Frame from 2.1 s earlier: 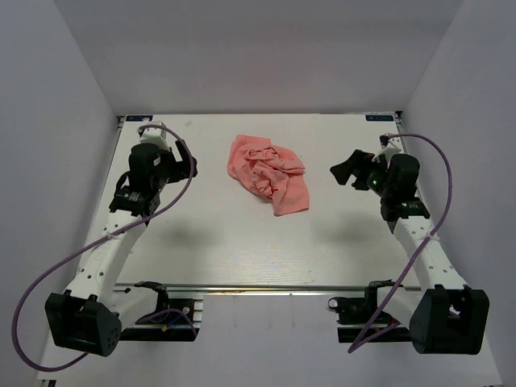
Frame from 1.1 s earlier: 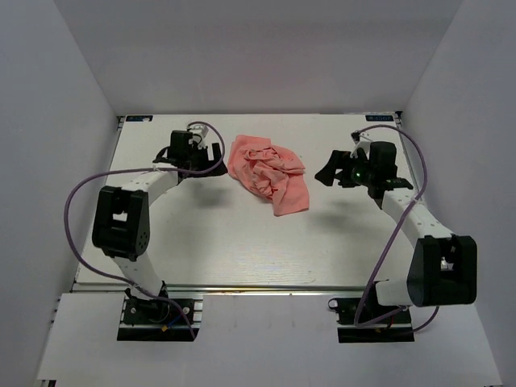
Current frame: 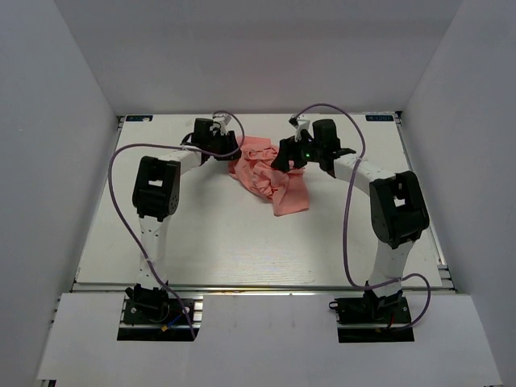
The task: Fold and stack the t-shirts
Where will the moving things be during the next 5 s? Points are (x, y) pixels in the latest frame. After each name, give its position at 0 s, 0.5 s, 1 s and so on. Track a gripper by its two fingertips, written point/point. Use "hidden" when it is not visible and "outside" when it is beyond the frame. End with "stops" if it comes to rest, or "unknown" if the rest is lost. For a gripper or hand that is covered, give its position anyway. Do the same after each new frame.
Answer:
salmon pink t-shirt: (270, 172) (270, 173) (263, 166) (254, 158) (253, 170) (252, 182) (255, 183) stops
robot's left gripper: (236, 156)/(244, 156) (240, 162)/(240, 162) (220, 139)/(220, 139) (185, 123)/(185, 123) (174, 126)/(174, 126) (207, 132)/(207, 132) (227, 140)/(227, 140) (215, 139)/(236, 138) (184, 184)/(208, 177) (181, 220)/(200, 213) (185, 217)/(200, 211)
robot's right gripper: (271, 165)/(285, 158) (275, 164)/(275, 164) (302, 145)/(302, 145) (327, 136)/(327, 136) (342, 138)/(342, 138) (316, 150)/(316, 150) (311, 144)/(311, 144) (305, 142)/(326, 143) (316, 166)/(338, 168) (318, 183)/(340, 185) (318, 185)/(340, 187)

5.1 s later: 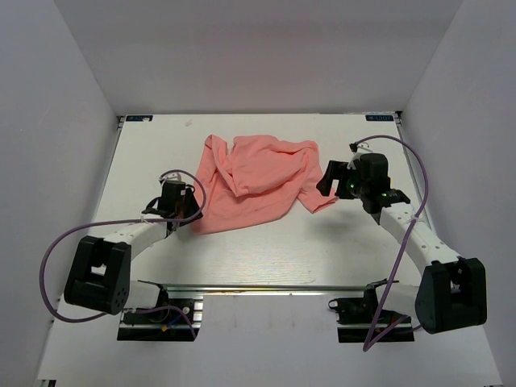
salmon pink t-shirt: (256, 182) (256, 182) (256, 181) (256, 179) (256, 179) (259, 172) (271, 159) (288, 152) (297, 171) (282, 210) (273, 227)
robot's left gripper: (186, 218)/(200, 212) (195, 217)/(195, 217) (196, 216)/(196, 216) (199, 205)/(199, 205) (200, 206)/(200, 206) (198, 191)/(198, 191) (162, 122)/(162, 122) (135, 96)/(135, 96) (83, 106)/(83, 106) (109, 110)/(109, 110) (185, 148)/(185, 148)
robot's right gripper: (318, 185)/(340, 187) (318, 187)/(340, 189) (318, 190)/(340, 192) (325, 195)/(346, 201) (326, 194)/(338, 198) (337, 186)/(337, 186) (393, 107)/(393, 107) (454, 66)/(454, 66) outside (470, 102)/(470, 102) (355, 141)/(355, 141)

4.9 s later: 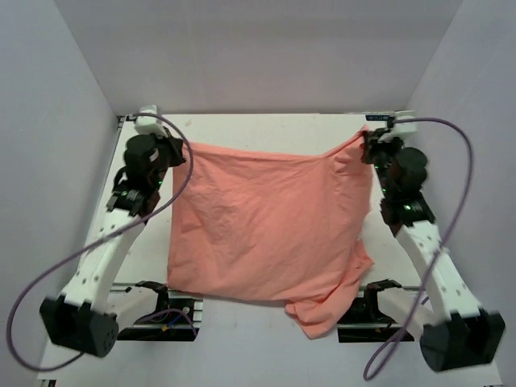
salmon pink t-shirt: (273, 227) (272, 227) (274, 217) (273, 213) (273, 213) (274, 213) (275, 211) (276, 209) (276, 208) (275, 197) (274, 185)
robot's left gripper: (179, 140)/(179, 140) (197, 152)/(197, 152) (200, 143)/(202, 143) (182, 132)/(203, 125) (211, 150)/(232, 149) (206, 158)/(228, 156) (201, 155)/(222, 151) (203, 155)/(224, 153) (197, 162)/(219, 161) (197, 152)/(218, 150) (201, 140)/(221, 139)
robot's right gripper: (367, 130)/(367, 130) (335, 147)/(335, 147) (327, 133)/(328, 133) (325, 121)/(349, 120) (350, 172)/(374, 179) (359, 190)/(368, 192) (371, 188)/(371, 188) (351, 164)/(373, 168) (317, 165)/(337, 165) (317, 145)/(336, 147) (318, 132)/(337, 134)

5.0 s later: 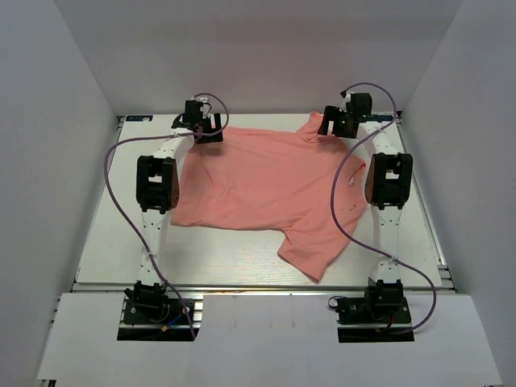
salmon pink t-shirt: (274, 185) (274, 185) (274, 185) (274, 185) (274, 185) (274, 185) (274, 193) (273, 190) (272, 182) (272, 174) (272, 170)
robot's left gripper: (201, 141)/(221, 139) (170, 168)/(194, 160) (164, 230)/(186, 217) (167, 235)/(184, 223) (167, 230)/(181, 219) (181, 224)/(181, 224) (176, 234)/(176, 234) (180, 226)/(180, 226) (183, 196)/(183, 196) (178, 184)/(178, 184) (174, 174)/(174, 174)
robot's right gripper: (318, 133)/(337, 135) (312, 151)/(333, 149) (316, 229)/(337, 231) (312, 261)/(333, 265) (311, 268)/(333, 273) (314, 272)/(314, 272) (323, 283)/(323, 283) (317, 258)/(317, 258) (323, 211)/(323, 211) (332, 186)/(332, 186) (340, 165)/(340, 165)

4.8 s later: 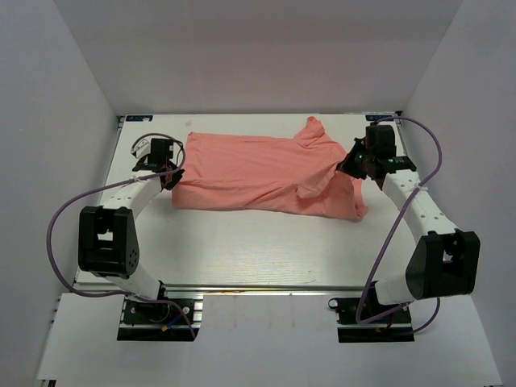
salmon pink t-shirt: (272, 171) (272, 168) (273, 166) (273, 166) (270, 171) (269, 192) (270, 199) stops
robot's left gripper: (176, 179)/(176, 179) (177, 165)/(177, 165) (180, 164)/(190, 156) (176, 158)/(195, 145) (189, 181)/(207, 169) (173, 219)/(193, 205) (161, 205)/(182, 189) (160, 209)/(182, 193) stops
robot's right gripper: (339, 168)/(339, 168) (339, 168)/(339, 168) (331, 157)/(337, 161) (325, 167)/(344, 176) (319, 190)/(335, 202) (332, 207)/(347, 222) (324, 196)/(343, 203) (303, 211)/(321, 216) (304, 213)/(310, 215) (301, 198)/(301, 198) (292, 180)/(294, 181)

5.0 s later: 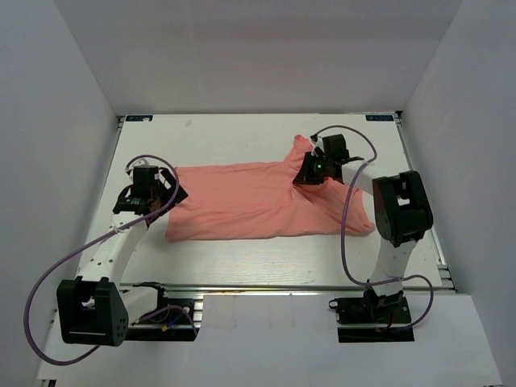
salmon pink t-shirt: (270, 198) (270, 198) (270, 198) (270, 198) (270, 198) (270, 198) (270, 198) (270, 201) (269, 206) (269, 210) (267, 212)
robot's left gripper: (162, 210)/(183, 195) (163, 209)/(184, 193) (168, 202)/(189, 188) (167, 197)/(188, 183) (167, 175)/(189, 165) (174, 177)/(189, 170) (184, 173)/(184, 173) (184, 177)/(184, 177) (181, 180)/(181, 180) (179, 182)/(179, 182) (172, 206)/(177, 204)
robot's right gripper: (293, 181)/(294, 182) (281, 176)/(299, 174) (295, 181)/(316, 179) (288, 162)/(308, 159) (287, 131)/(308, 128) (285, 142)/(305, 138) (296, 141)/(296, 141) (313, 144)/(313, 144) (321, 179)/(321, 179) (325, 188)/(325, 188) (314, 213)/(324, 213)

